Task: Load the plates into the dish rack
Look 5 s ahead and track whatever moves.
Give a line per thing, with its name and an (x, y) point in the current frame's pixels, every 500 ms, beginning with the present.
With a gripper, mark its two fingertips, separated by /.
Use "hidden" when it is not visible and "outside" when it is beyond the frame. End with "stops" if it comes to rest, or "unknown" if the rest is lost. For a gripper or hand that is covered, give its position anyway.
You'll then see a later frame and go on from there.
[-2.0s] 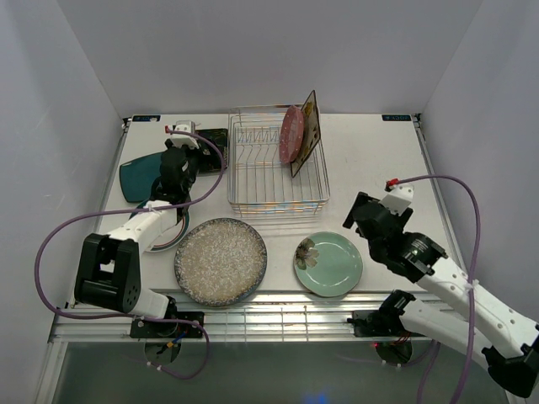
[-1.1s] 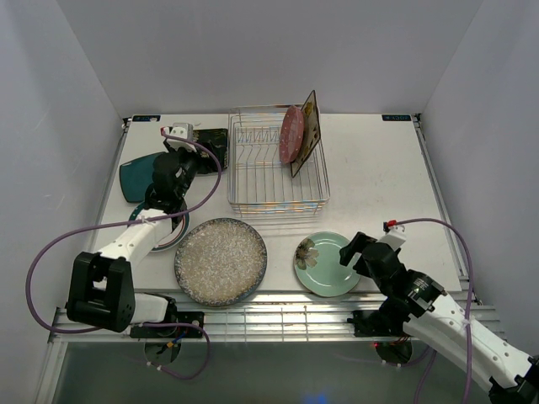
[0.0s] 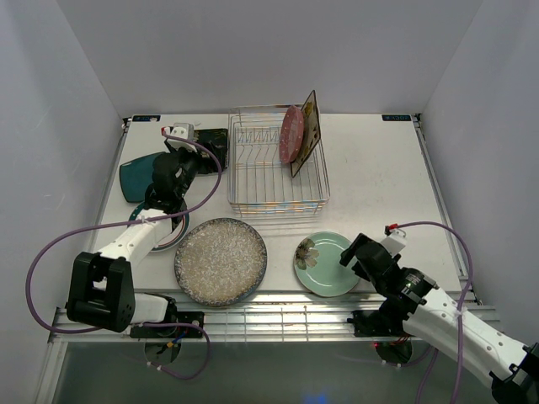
green flower plate: (328, 264) (328, 264) (324, 264) (318, 262) (312, 262) (308, 262) (307, 261) (310, 261) (316, 261) (319, 252) (315, 240)
robot's right gripper: (343, 254)/(365, 266) (339, 252)/(361, 263) (334, 251)/(355, 261) (331, 254)/(349, 263) (332, 261)/(344, 266) (335, 267)/(338, 268) (335, 265)/(337, 266) (338, 260)/(339, 260) (344, 257)/(344, 257) (348, 247)/(349, 247) (345, 237)/(346, 237)

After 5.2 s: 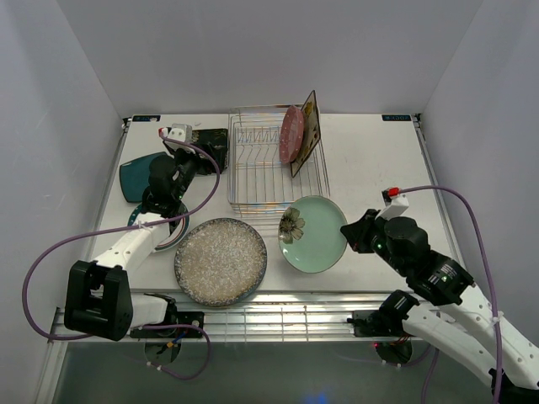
green flower plate: (312, 234) (299, 201) (295, 163) (290, 138) (286, 128) (284, 118) (283, 116) (280, 117) (278, 120) stops
robot's right gripper: (342, 227)/(342, 228) (329, 194)/(329, 194) (320, 157)/(320, 157) (313, 129)/(314, 129) (307, 122)/(307, 122) (301, 107)/(301, 107) (298, 108)/(298, 108) (293, 110)/(294, 110) stops

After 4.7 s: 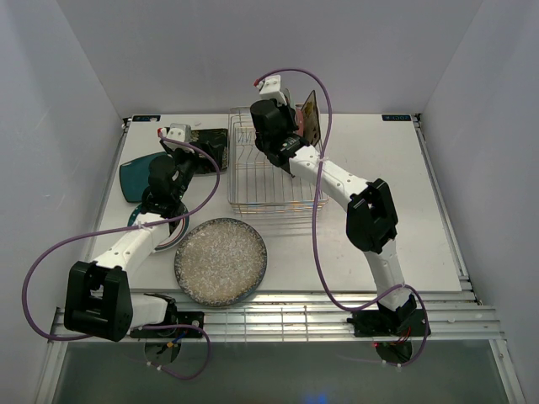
green flower plate: (279, 120) (277, 125) (277, 130) (278, 133) (281, 134) stops
robot's right gripper: (294, 110)/(294, 110) (291, 115)/(291, 115) (288, 120)/(288, 120) (287, 125)/(288, 124) (285, 124)/(291, 123) (292, 126)/(299, 126) (304, 147)/(317, 148) (322, 183)/(351, 184) (317, 188)/(345, 189) (316, 189)/(343, 189) (305, 197)/(331, 193)

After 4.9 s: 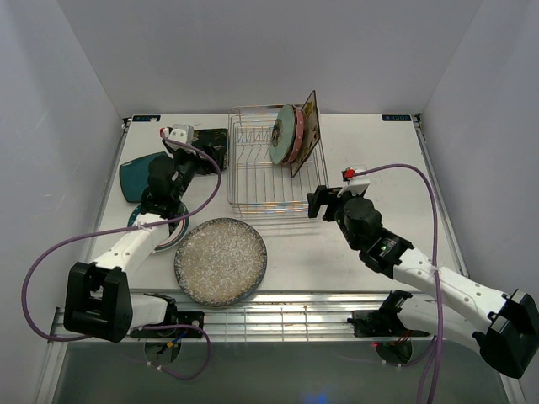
robot's left gripper: (199, 142)/(224, 147) (203, 143)/(228, 162) (194, 167)/(218, 191) (189, 177)/(212, 202) (176, 176)/(203, 197) (205, 181)/(230, 205) (223, 205)/(239, 233) (237, 215)/(249, 243) (236, 227)/(245, 256) (245, 247)/(247, 277) (246, 255)/(246, 286)
robot's right gripper: (308, 194)/(335, 191) (295, 205)/(319, 197) (282, 215)/(303, 210) (277, 234)/(294, 233) (274, 233)/(290, 232) (274, 233)/(290, 233) (274, 235)/(291, 234) (272, 244)/(288, 245) (264, 249)/(280, 251) (255, 247)/(269, 249) (254, 252)/(263, 253)

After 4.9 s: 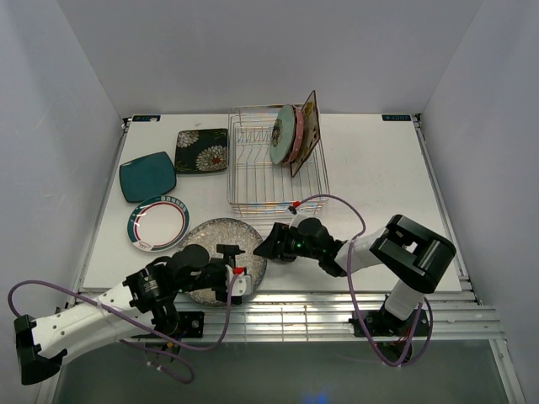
large speckled plate: (221, 262) (220, 262) (222, 260) (229, 258) (236, 255) (238, 253) (240, 251) (240, 249) (240, 246) (234, 244) (223, 238)
robot's left gripper: (246, 253)/(246, 285) (241, 250)/(244, 282) (240, 251)/(243, 283) (244, 250)/(245, 283) (250, 255)/(248, 287) (254, 262)/(248, 294) (252, 263)/(246, 295) (251, 270)/(246, 295) (249, 277)/(248, 283) (244, 274)/(244, 280) (236, 269)/(236, 274)
robot's right gripper: (253, 251)/(265, 252) (255, 253)/(259, 254) (256, 255)/(257, 255) (264, 259)/(264, 259) (274, 256)/(274, 256) (276, 252)/(276, 253) (278, 251)/(279, 252) (278, 251)/(278, 251) (278, 250)/(279, 250) (273, 248)/(274, 249) (262, 242)/(263, 243)

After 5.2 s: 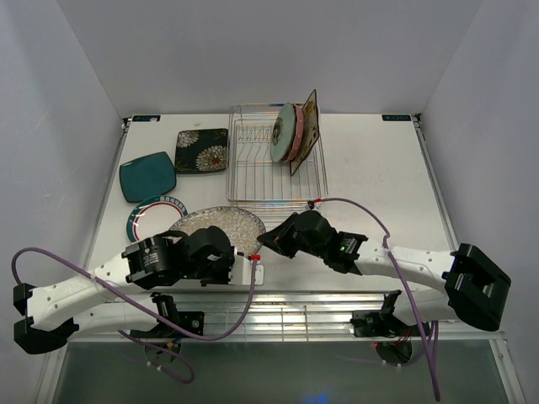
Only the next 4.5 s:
large speckled plate: (216, 234) (195, 229) (189, 211) (215, 196) (238, 175) (256, 161) (264, 156) (264, 156) (264, 140) (275, 126)
robot's left gripper: (232, 266)/(232, 271) (219, 258)/(219, 264) (219, 241)/(219, 247) (242, 221)/(242, 226) (261, 203)/(261, 208) (278, 190)/(279, 194) (280, 187)/(281, 191) (277, 187)/(277, 187) (279, 175)/(280, 176) (296, 162)/(297, 163)
robot's right gripper: (258, 239)/(258, 239) (239, 228)/(240, 229) (235, 205)/(236, 205) (257, 183)/(257, 183) (278, 163)/(278, 164) (293, 148)/(294, 148) (299, 147)/(300, 147) (299, 155)/(299, 155) (300, 141)/(300, 141) (314, 126)/(315, 126)

